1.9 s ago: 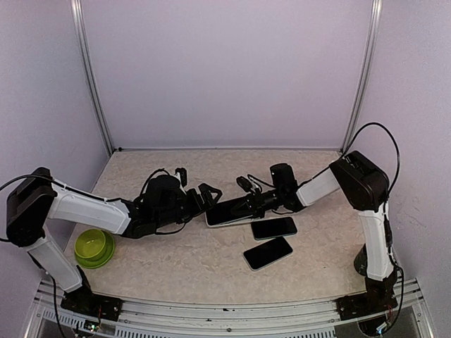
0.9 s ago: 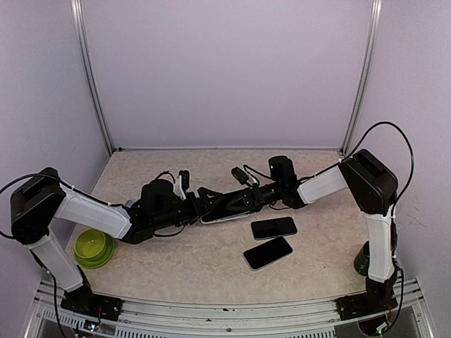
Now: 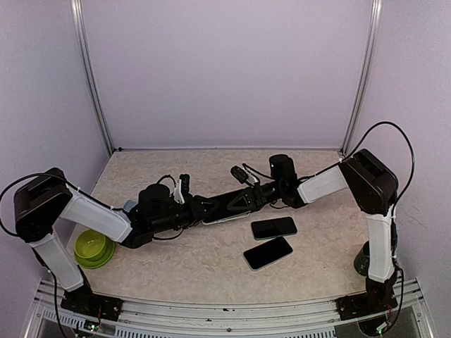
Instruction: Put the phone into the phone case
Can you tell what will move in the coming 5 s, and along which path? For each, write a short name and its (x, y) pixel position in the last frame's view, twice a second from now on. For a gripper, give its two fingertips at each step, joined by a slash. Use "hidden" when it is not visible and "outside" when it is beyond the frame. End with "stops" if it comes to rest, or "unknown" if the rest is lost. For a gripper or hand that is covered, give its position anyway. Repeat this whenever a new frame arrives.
phone in white case: (227, 207) (228, 207) (228, 207) (229, 207) (229, 208) (228, 207) (225, 212) (221, 218) (219, 222) stops
robot's left gripper: (214, 208)/(219, 204) (216, 208)/(219, 205) (217, 208)/(219, 205) (218, 207)/(219, 205) (218, 208)/(219, 206) (217, 206)/(219, 205) (212, 210)/(214, 211) (209, 212)/(211, 214) (212, 218)/(212, 220) (210, 219)/(211, 221) (207, 219)/(207, 221)
robot's right gripper: (228, 208)/(228, 209) (229, 208)/(229, 209) (230, 208)/(230, 209) (232, 206)/(231, 207) (240, 200)/(240, 202) (247, 196)/(247, 197) (255, 186)/(254, 187) (254, 194)/(251, 195) (248, 208)/(244, 208) (250, 213)/(246, 212) (248, 218)/(244, 218)

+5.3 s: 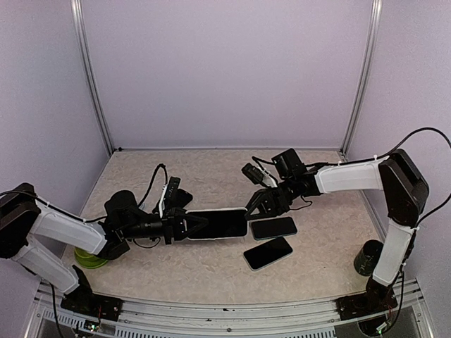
phone in white case: (216, 224) (214, 223) (212, 222) (216, 215) (217, 213) (213, 213) (211, 212) stops
robot's left gripper: (207, 219)/(207, 221) (205, 212)/(207, 215) (203, 207)/(207, 213) (203, 208)/(206, 211) (205, 208)/(205, 208) (202, 208)/(202, 208) (198, 206)/(198, 206) (198, 206)/(198, 207) (198, 207)/(198, 207) (196, 206)/(197, 206) (197, 210)/(198, 210)
robot's right gripper: (245, 218)/(242, 218) (239, 219)/(237, 219) (235, 209)/(234, 209) (238, 200)/(238, 201) (239, 198)/(238, 198) (242, 201)/(240, 201) (242, 205)/(241, 205) (239, 211)/(237, 211) (233, 215)/(233, 215) (232, 213)/(232, 213) (234, 215)/(238, 207)

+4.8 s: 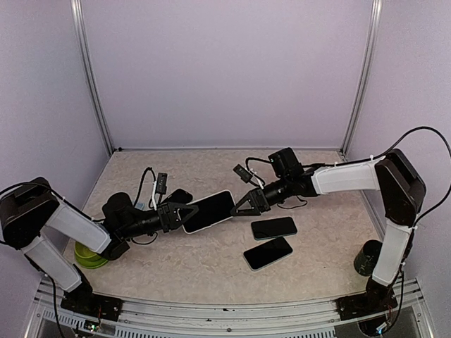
phone in white case: (209, 212) (211, 217) (217, 217) (220, 218) (224, 219) (225, 218) (223, 217) (223, 216) (232, 204) (255, 179) (280, 173)
robot's left gripper: (197, 207)/(197, 208) (199, 212)/(199, 212) (206, 211)/(207, 211) (211, 210)/(212, 209) (215, 213)/(216, 213) (216, 212)/(217, 212) (215, 210)/(216, 210) (213, 208)/(215, 207) (199, 200)/(203, 197) (187, 193)/(194, 189) (184, 194)/(193, 189)
robot's right gripper: (231, 213)/(233, 211) (239, 206)/(244, 187) (246, 221)/(246, 188) (231, 224)/(227, 188) (225, 234)/(220, 200) (223, 238)/(219, 205) (221, 231)/(218, 204) (220, 231)/(217, 204) (226, 224)/(226, 199) (246, 186)/(257, 168) (269, 178)/(284, 167)

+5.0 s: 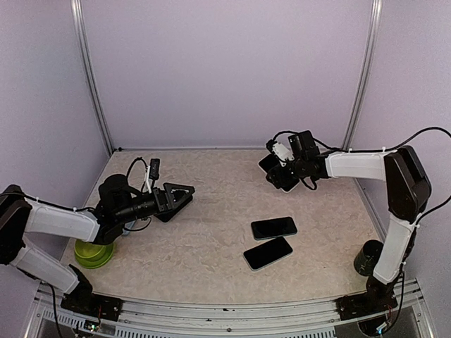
phone in white case: (279, 173) (304, 180) (306, 183) (298, 183) (291, 183) stops
robot's left gripper: (184, 194)/(193, 189) (184, 197)/(193, 192) (186, 199)/(195, 194) (187, 200)/(196, 195) (188, 201)/(197, 196) (189, 200)/(198, 195) (190, 198)/(199, 193) (192, 199)/(202, 194) (191, 201)/(200, 197) (188, 202)/(196, 196) (188, 202)/(195, 196)
robot's right gripper: (269, 178)/(284, 167) (297, 186)/(313, 179) (298, 188)/(313, 181) (288, 184)/(299, 175) (284, 188)/(294, 179) (283, 188)/(295, 178) (279, 182)/(292, 169) (263, 199)/(270, 178) (261, 250)/(255, 224) (263, 265)/(253, 238) (262, 269)/(251, 242)

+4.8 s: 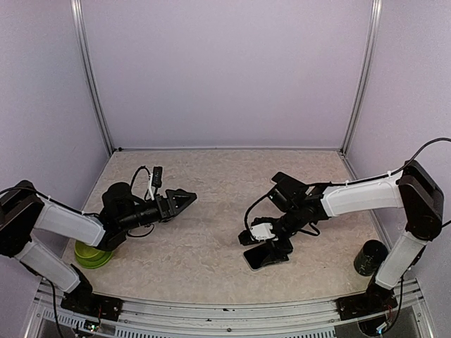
black phone: (268, 253) (268, 253) (267, 254) (262, 251) (250, 236) (245, 233) (241, 229) (237, 226) (234, 225) (232, 225) (227, 222)
robot's left gripper: (187, 202)/(195, 196) (187, 202)/(195, 196) (187, 202)/(194, 195) (187, 203)/(194, 196) (189, 208)/(197, 201) (198, 214)/(209, 208) (210, 219)/(222, 215) (218, 221)/(226, 219) (223, 223)/(226, 222) (223, 222)/(225, 221) (216, 221)/(217, 220)
robot's right gripper: (262, 266)/(251, 238) (262, 272)/(251, 246) (257, 270)/(249, 249) (249, 264)/(243, 244) (235, 246)/(232, 225) (228, 233)/(230, 212) (223, 233)/(226, 211) (222, 233)/(225, 211) (218, 233)/(222, 211) (218, 232)/(222, 210) (221, 223)/(227, 191)

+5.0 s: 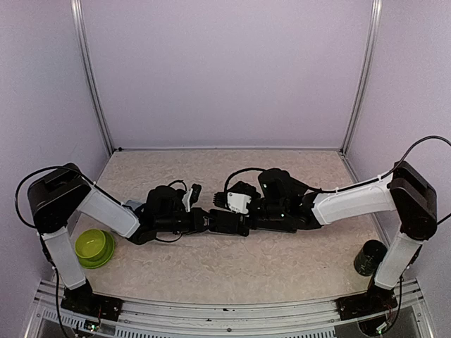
black phone: (228, 223) (224, 213) (222, 206) (221, 200) (220, 194) (220, 188) (225, 194) (227, 197) (228, 197) (234, 194) (241, 193)
robot's left gripper: (217, 221)/(219, 221) (211, 215)/(212, 215) (208, 206)/(209, 206) (207, 206)/(209, 206) (206, 195)/(207, 195) (206, 188)/(206, 188) (209, 195)/(209, 195) (211, 198)/(211, 198) (212, 197)/(212, 197) (209, 197)/(212, 197) (180, 173)/(197, 176)
robot's right gripper: (220, 226)/(226, 194) (232, 197)/(250, 168) (250, 172)/(278, 152) (255, 167)/(284, 152) (251, 168)/(275, 161) (245, 184)/(257, 178) (239, 195)/(244, 193) (236, 194)/(237, 196) (235, 197)/(235, 197) (238, 198)/(238, 198) (249, 190)/(249, 190)

